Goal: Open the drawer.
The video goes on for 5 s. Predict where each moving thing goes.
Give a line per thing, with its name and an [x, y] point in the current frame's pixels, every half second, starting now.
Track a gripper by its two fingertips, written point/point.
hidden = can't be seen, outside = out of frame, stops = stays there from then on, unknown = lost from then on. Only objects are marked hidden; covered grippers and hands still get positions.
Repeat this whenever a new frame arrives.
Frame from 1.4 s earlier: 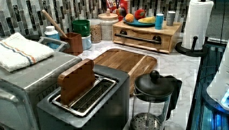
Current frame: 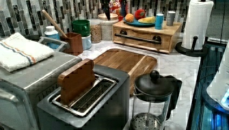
black robot gripper: [109, 20]/[124, 17] [116, 21]/[129, 16] [124, 21]/[133, 16] [130, 22]/[137, 15] [128, 24]/[135, 17] [128, 29]/[135, 23] [130, 35]/[136, 28] [132, 40]/[138, 33] [134, 46]/[139, 38] [133, 48]/[139, 40] [132, 49]/[139, 42]

